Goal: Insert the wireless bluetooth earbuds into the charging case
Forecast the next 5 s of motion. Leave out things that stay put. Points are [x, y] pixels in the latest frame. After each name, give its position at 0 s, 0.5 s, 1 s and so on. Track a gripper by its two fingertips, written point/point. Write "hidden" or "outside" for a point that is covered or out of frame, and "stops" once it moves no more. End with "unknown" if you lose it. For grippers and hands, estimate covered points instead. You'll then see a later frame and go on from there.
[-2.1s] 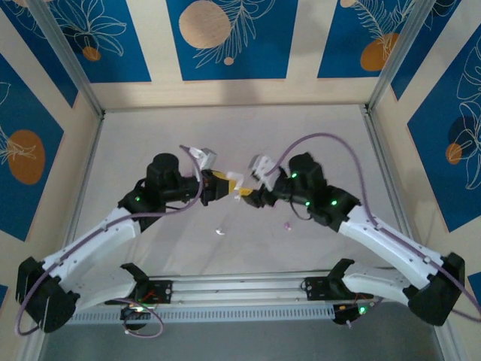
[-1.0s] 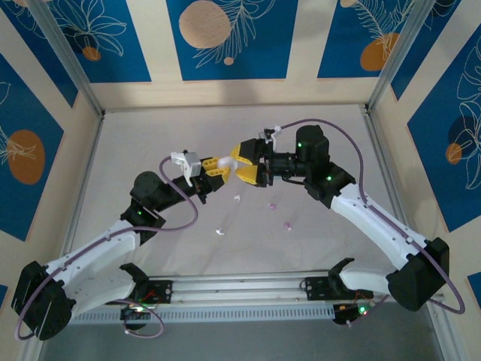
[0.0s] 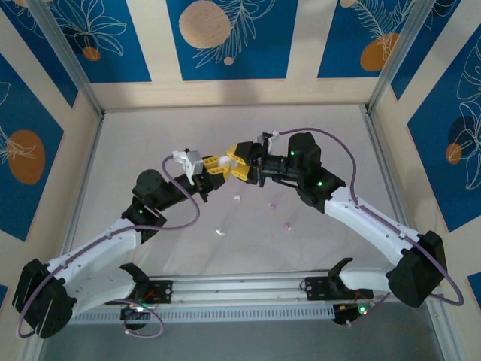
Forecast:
robot's left gripper: [227, 162]/[230, 166] [228, 160]/[233, 167] [229, 159]/[234, 167] [229, 160]/[235, 169] [232, 161]/[236, 167] [233, 162]/[236, 167] [233, 164]/[235, 168] [234, 166]/[236, 170] [235, 166]/[237, 171] [235, 167]/[237, 172] [236, 170]/[238, 175]
robot's right gripper: [227, 154]/[229, 165] [229, 156]/[231, 166] [230, 158]/[232, 168] [231, 157]/[232, 167] [231, 156]/[233, 166] [235, 154]/[238, 167] [245, 158]/[256, 159] [240, 165]/[252, 163] [240, 165]/[251, 163] [242, 157]/[253, 156] [244, 150]/[257, 152]

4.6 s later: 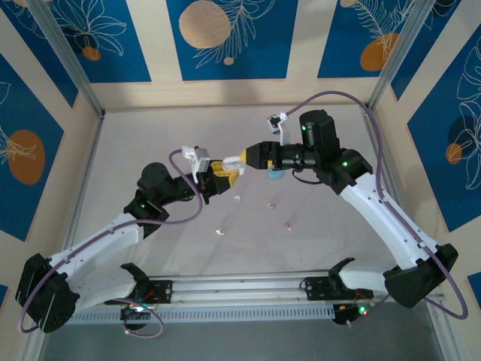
white charging case: [234, 165] [230, 164] [217, 165] [199, 168] [193, 170] [190, 172] [192, 172] [194, 172] [206, 171] [219, 170] [220, 169]
white earbud: [238, 198] [238, 198] [238, 198] [238, 198] [238, 198] [238, 198] [238, 199] [242, 199] [247, 198] hidden hidden
robot's left gripper: [235, 168]/[237, 173] [234, 169]/[236, 174] [219, 170]/[222, 175] [202, 172]/[205, 176] [193, 176]/[197, 181] [193, 176]/[197, 181] [194, 176]/[198, 181] [196, 176]/[200, 180] [208, 176]/[212, 180] [224, 176]/[226, 180] [225, 175]/[228, 179]
robot's right gripper: [242, 156]/[253, 156] [248, 146]/[262, 148] [277, 175]/[288, 181] [239, 184]/[251, 185] [233, 193]/[244, 192] [232, 197]/[241, 196] [234, 197]/[241, 196] [237, 200]/[244, 199] [246, 180]/[254, 179] [237, 161]/[245, 158] [227, 162]/[235, 158]

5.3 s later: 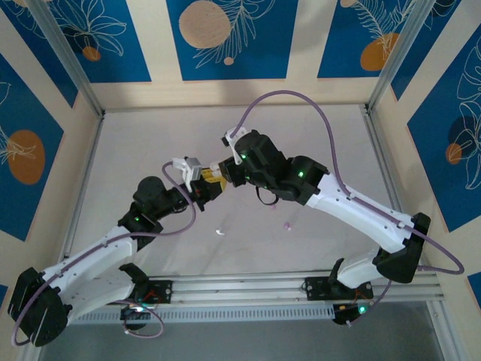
white charging case: [220, 168] [220, 167] [220, 166] [217, 166] [212, 167] [188, 174] [169, 179] stops
white earbud: hidden hidden hidden [224, 168] [219, 168] [196, 175] [177, 180] [175, 180] [176, 180] stops
robot's left gripper: [224, 173]/[227, 177] [223, 172]/[225, 176] [223, 171]/[226, 175] [223, 171]/[225, 175] [215, 172]/[218, 176] [188, 180]/[192, 184] [173, 183]/[177, 188] stops
robot's right gripper: [224, 164]/[231, 160] [224, 169]/[232, 163] [223, 167]/[238, 161] [229, 163]/[236, 161] [230, 163]/[245, 160] [228, 191]/[242, 189] [213, 227]/[225, 220] [216, 230]/[226, 223] [216, 231]/[226, 225] [216, 233]/[224, 227] [217, 233]/[224, 228]

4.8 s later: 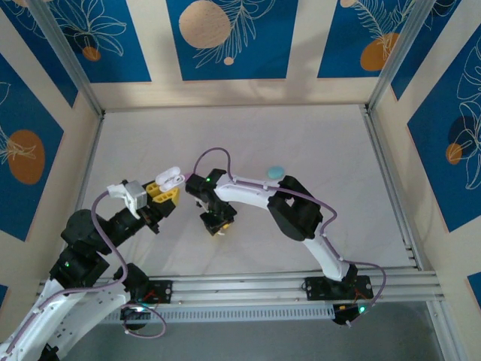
white charging case: [170, 179] [171, 178] [172, 178] [172, 177] [174, 176] [175, 175] [182, 173] [201, 171] [215, 169] [219, 165] [219, 165]
white earbud: [178, 180] [179, 179] [180, 178] [181, 177] [182, 176] [183, 175] [189, 173] [208, 173] [223, 170] hidden hidden
white earbud: [219, 232] [219, 232] [219, 232] [219, 232] [219, 232] [221, 232] [227, 215] hidden hidden hidden hidden
robot's left gripper: [174, 182]/[179, 187] [175, 182]/[179, 187] [179, 180]/[183, 185] [180, 180]/[184, 185] [179, 179]/[183, 183] [179, 178]/[184, 183] [184, 176]/[188, 181] [204, 175]/[208, 180] [218, 173]/[221, 178] [222, 169]/[226, 173] [221, 168]/[225, 172]
robot's right gripper: [217, 233]/[224, 228] [217, 233]/[224, 228] [217, 233]/[224, 228] [217, 232]/[225, 227] [217, 232]/[225, 227] [218, 231]/[225, 227] [224, 215]/[231, 212] [242, 181]/[250, 181] [239, 163]/[246, 164] [224, 162]/[231, 162] [216, 161]/[224, 161]

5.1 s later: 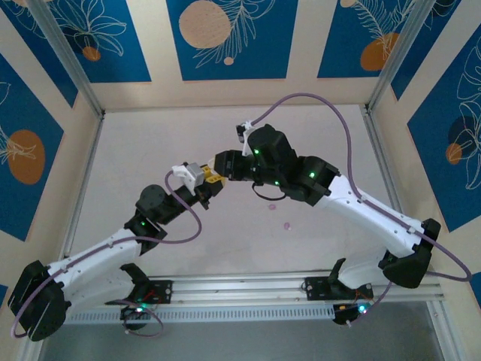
white charging case: [219, 165] [218, 165] [217, 165] [217, 167] [218, 171] [218, 175] [220, 179] [223, 178] [238, 173] [250, 173] [253, 176]
robot's left gripper: [221, 168]/[225, 172] [220, 167]/[224, 171] [220, 167]/[224, 171] [219, 171]/[223, 175] [221, 180]/[224, 185] [221, 180]/[224, 185] [221, 181]/[225, 186] [222, 181]/[225, 186] [237, 175]/[240, 179] [252, 175]/[256, 176] [259, 177]/[263, 177]
robot's right gripper: [215, 162]/[223, 162] [213, 167]/[221, 167] [211, 167]/[222, 166] [224, 150]/[235, 150] [217, 148]/[229, 149] [214, 165]/[225, 165] [217, 169]/[228, 168] [222, 174]/[233, 173] [280, 167]/[292, 173] [294, 173]/[305, 181] [293, 180]/[303, 188]

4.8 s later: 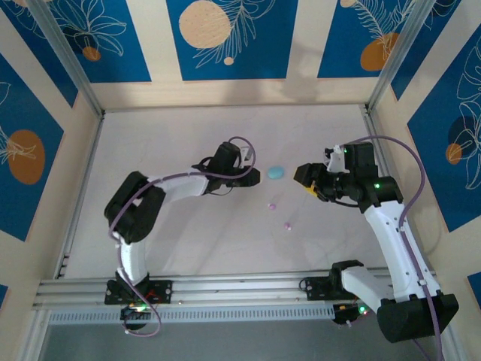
pink charging case: hidden hidden hidden [191, 179] [191, 179] [191, 179] [196, 184] [210, 197] [228, 214] [236, 222] [236, 222]
robot's left gripper: [256, 178]/[260, 178] [260, 176]/[264, 175] [253, 178]/[263, 175] [237, 170]/[252, 170] [183, 170]/[205, 170] [181, 178]/[202, 177] [186, 178]/[201, 177] [198, 187]/[213, 188] [227, 212]/[241, 217] [228, 217]/[246, 224] [193, 188]/[218, 192]
robot's right gripper: [294, 177]/[304, 185] [293, 180]/[303, 189] [293, 180]/[303, 188] [293, 179]/[303, 188] [288, 178]/[298, 187] [283, 179]/[293, 188] [283, 179]/[293, 189] [283, 180]/[293, 189] [285, 187]/[296, 196] [283, 190]/[294, 197] [253, 210]/[264, 203]

